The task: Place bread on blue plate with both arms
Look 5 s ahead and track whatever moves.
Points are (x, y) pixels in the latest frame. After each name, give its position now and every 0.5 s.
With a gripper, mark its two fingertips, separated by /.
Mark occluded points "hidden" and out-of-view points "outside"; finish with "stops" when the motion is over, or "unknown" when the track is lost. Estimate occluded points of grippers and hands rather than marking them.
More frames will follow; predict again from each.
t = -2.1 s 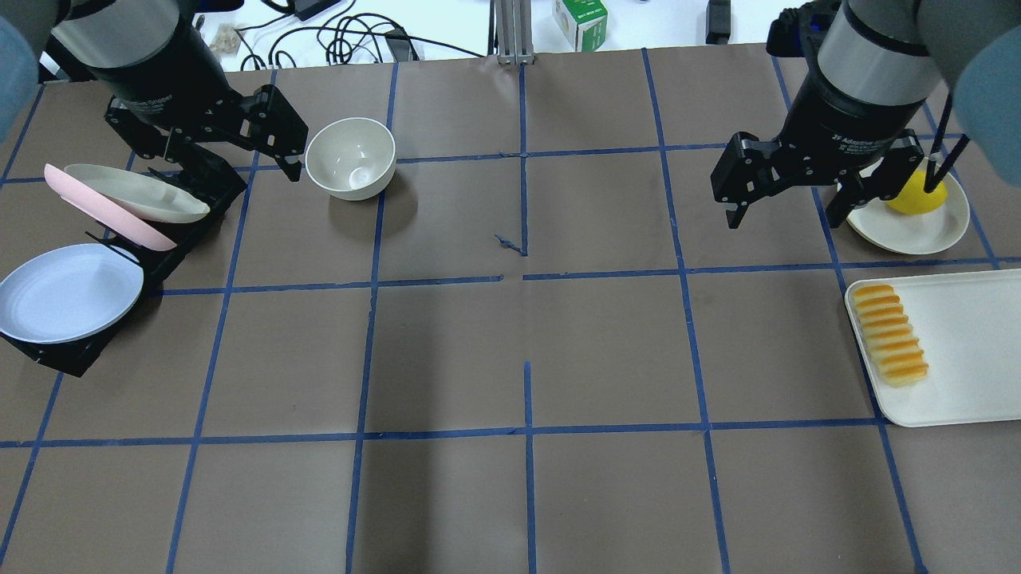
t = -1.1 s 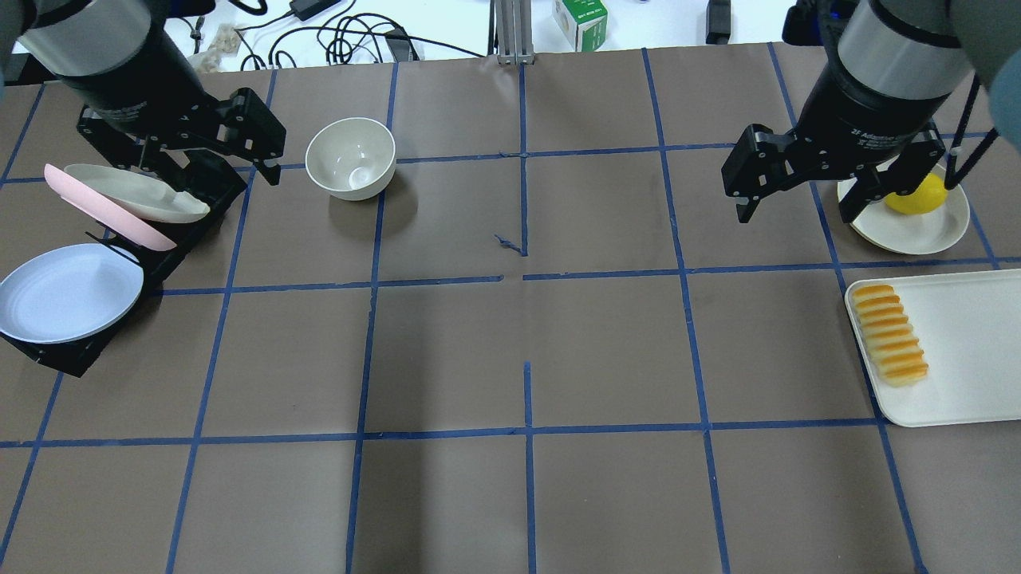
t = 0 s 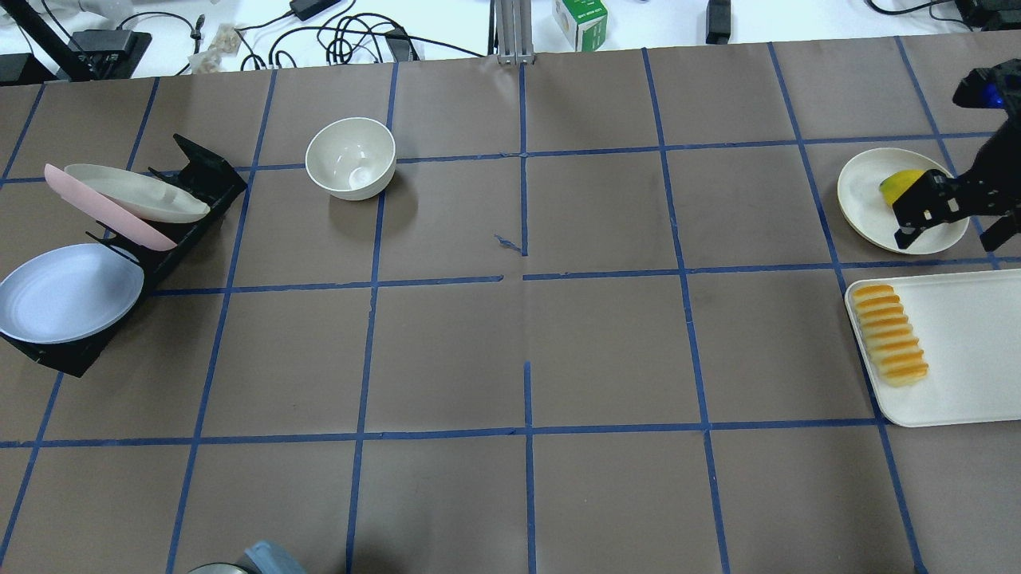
blue plate: (69, 293) (69, 293) (69, 293) (75, 292) (70, 297) (65, 302) (50, 318) (78, 307) (240, 301) (402, 296) (511, 295)
ridged golden bread: (890, 333) (890, 333) (890, 333) (890, 333) (890, 333) (890, 333) (894, 328) (907, 305) (871, 280) (834, 255) (783, 246)
robot's left gripper: outside outside/(21, 282) outside/(36, 299) (14, 320)/(19, 317) (16, 319)/(16, 319) outside outside outside (225, 279)/(225, 279) (402, 292)/(402, 292) (458, 314)/(458, 314)
robot's right gripper: (911, 256)/(988, 258) (887, 297)/(953, 297) (866, 314)/(924, 310) (861, 322)/(918, 318) (863, 326)/(912, 324) (874, 330)/(890, 329) (882, 324)/(892, 324) (906, 298)/(913, 297) (904, 261)/(911, 262) (855, 229)/(864, 230) (778, 227)/(786, 228)

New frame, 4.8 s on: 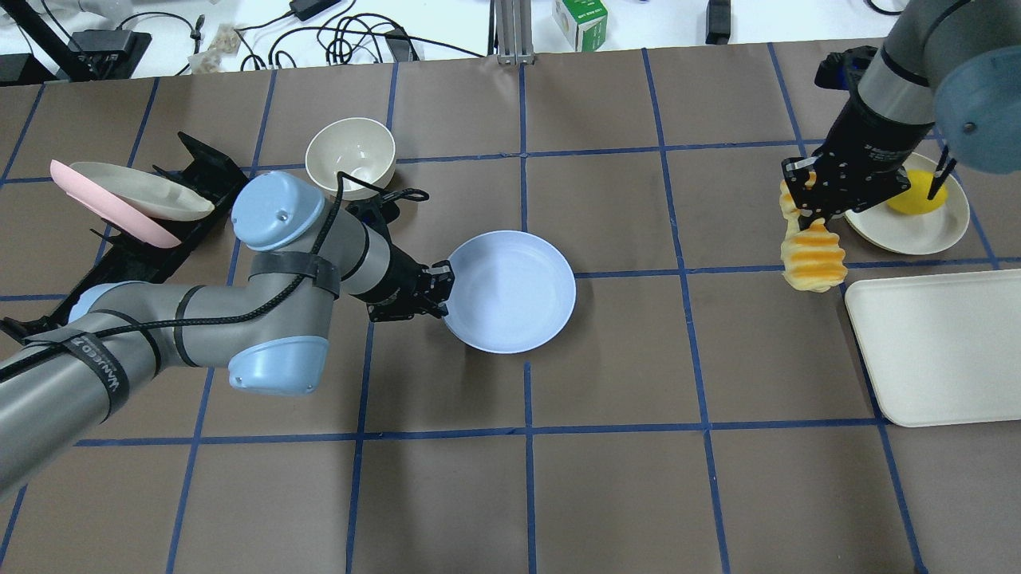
ridged golden bread: (810, 239) (732, 258) (624, 281) (557, 306) (519, 320) stops
robot's left gripper: (445, 311)/(445, 311) (456, 306)/(474, 298) (378, 228)/(435, 206) (246, 192)/(321, 185) (219, 186)/(300, 180) (218, 181)/(300, 177) (224, 165)/(304, 161) stops
robot's right gripper: (805, 226)/(813, 227) (722, 238)/(730, 239) (616, 257)/(623, 258) (525, 292)/(532, 292) (514, 308)/(525, 308) (498, 299)/(546, 296) (542, 258)/(607, 255) (679, 236)/(759, 229) (684, 245)/(767, 245) (690, 244)/(776, 245) (717, 241)/(806, 240)

